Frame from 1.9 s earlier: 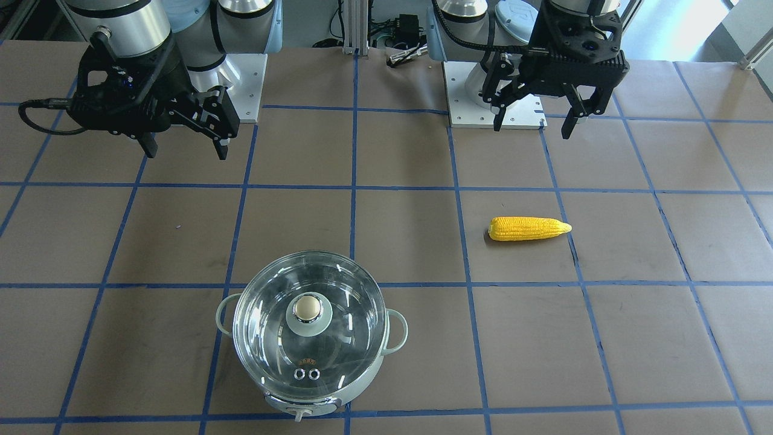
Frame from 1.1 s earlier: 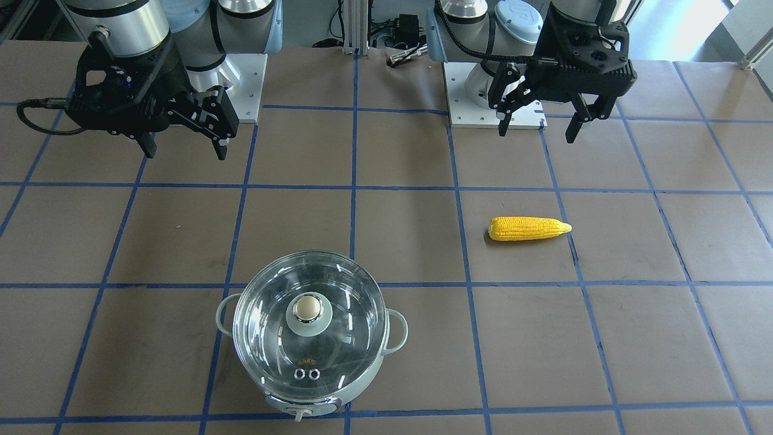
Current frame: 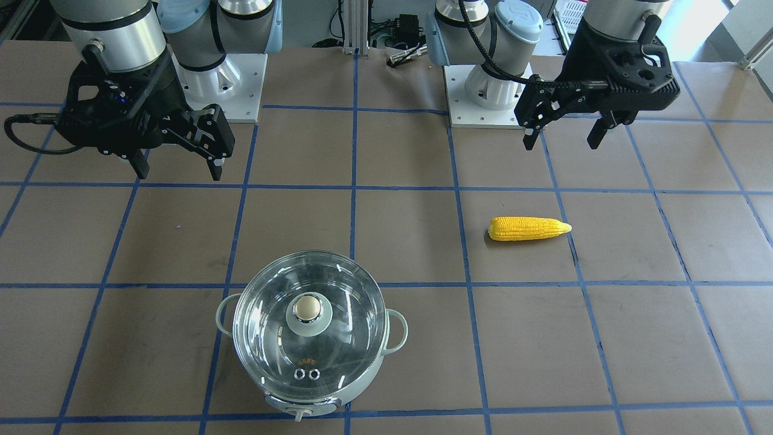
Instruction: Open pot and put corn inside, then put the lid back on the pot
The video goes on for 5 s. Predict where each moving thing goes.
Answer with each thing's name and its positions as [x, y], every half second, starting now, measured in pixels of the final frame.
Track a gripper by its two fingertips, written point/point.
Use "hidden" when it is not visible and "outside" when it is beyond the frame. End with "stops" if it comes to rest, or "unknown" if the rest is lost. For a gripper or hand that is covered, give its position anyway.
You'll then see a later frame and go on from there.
glass pot lid: [309, 323] [309, 323] [309, 323] [309, 323] [309, 321] [306, 311] [304, 300] [293, 272] [257, 204] [226, 186] [197, 170]
robot's left gripper: [589, 146]/[530, 148] [589, 148]/[530, 150] [589, 147]/[532, 153] [586, 148]/[531, 157] [582, 147]/[536, 164] [575, 144]/[547, 175] [570, 149]/[555, 187] [548, 152]/[549, 195] [538, 169]/[547, 210] [537, 192]/[549, 230] [531, 203]/[543, 239]
robot's right gripper: [215, 194]/[147, 190] [289, 280]/[223, 275] [341, 323]/[281, 317] [340, 326]/[284, 321] [334, 325]/[289, 321] [325, 325]/[295, 322] [322, 312]/[291, 309] [303, 251]/[268, 249] [276, 191]/[241, 188] [260, 179]/[226, 176] [205, 162]/[170, 159]

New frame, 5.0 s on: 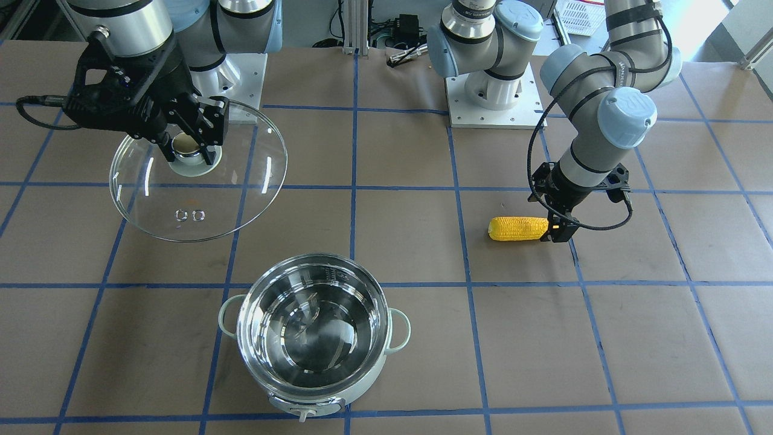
yellow corn cob: [528, 228] [528, 228] [529, 227] [530, 226] [535, 225] [564, 228] [543, 241] [473, 265] [420, 284] [383, 297] [346, 310]
robot's left gripper: [532, 203]/[544, 239] [521, 200]/[531, 236] [519, 202]/[527, 238] [520, 217]/[525, 235] [527, 220]/[530, 232] [555, 222]/[561, 234] [556, 238]/[565, 254] [472, 275]/[480, 292] [378, 276]/[382, 292] [346, 326]/[348, 344] [327, 313]/[327, 332]

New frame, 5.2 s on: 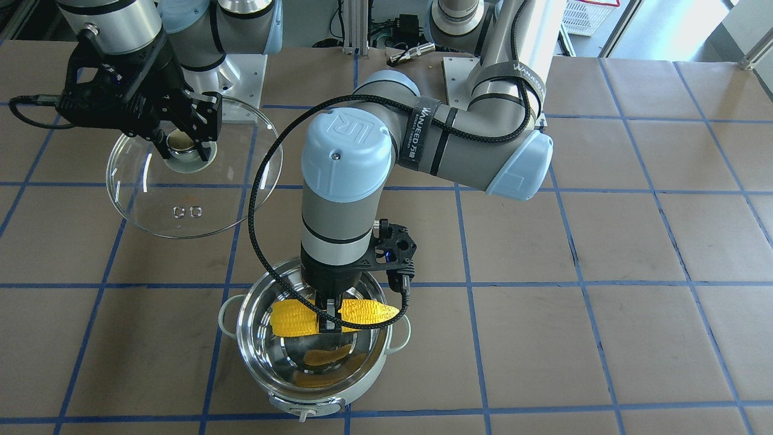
glass pot lid: [194, 167] [194, 167] [194, 167] [194, 167] [194, 167] [203, 182] [224, 219] [245, 257] [268, 281] [291, 300] [307, 314]
yellow corn cob: [332, 315] [320, 314] [320, 317] [319, 321] [318, 327] stops
robot's left gripper: [319, 307]/[319, 325] [315, 312]/[315, 330] [315, 313]/[315, 331] [315, 316]/[315, 333] [320, 314]/[320, 349] [314, 289]/[313, 341] [351, 257]/[353, 312] [496, 235]/[518, 290] [565, 193]/[575, 245] [576, 183]/[571, 232] [590, 197]/[557, 233]
robot's right gripper: [204, 160]/[170, 158] [205, 160]/[170, 158] [204, 160]/[170, 158] [204, 160]/[170, 158] [205, 160]/[170, 158] [205, 161]/[170, 159] [200, 171]/[165, 169] [230, 238]/[193, 236] [316, 289]/[283, 286] [320, 312]/[289, 309] [322, 318]/[291, 314]

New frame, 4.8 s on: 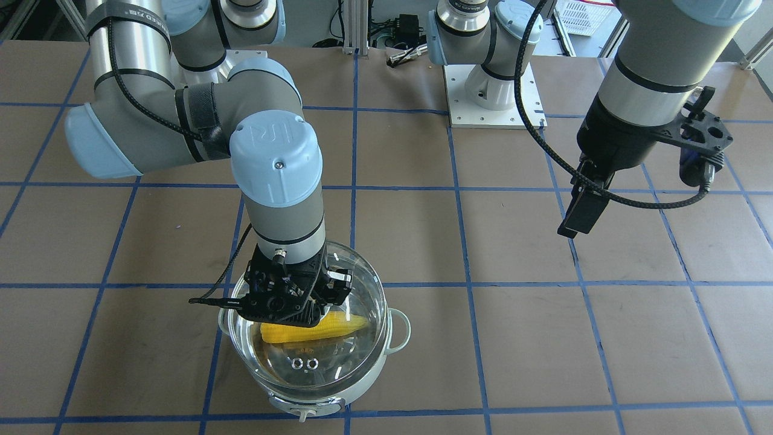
robot's left gripper: [586, 194]/[562, 234] [587, 196]/[542, 223] [568, 170]/[520, 193] [556, 165]/[502, 176] [560, 164]/[499, 162] [562, 160]/[502, 157] [562, 156]/[502, 154] stops

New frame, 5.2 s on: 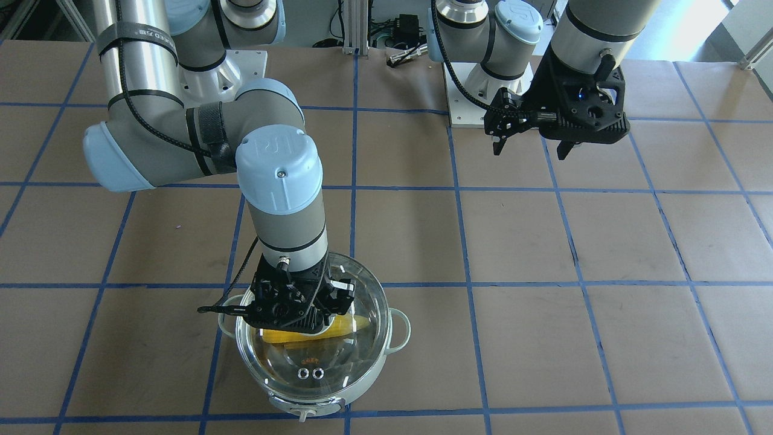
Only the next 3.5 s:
robot's right gripper: [325, 325]/[295, 322] [325, 324]/[295, 321] [333, 323]/[288, 319] [334, 306]/[276, 301] [279, 234]/[220, 230] [225, 174]/[163, 166] [220, 147]/[157, 142] [220, 144]/[157, 141]

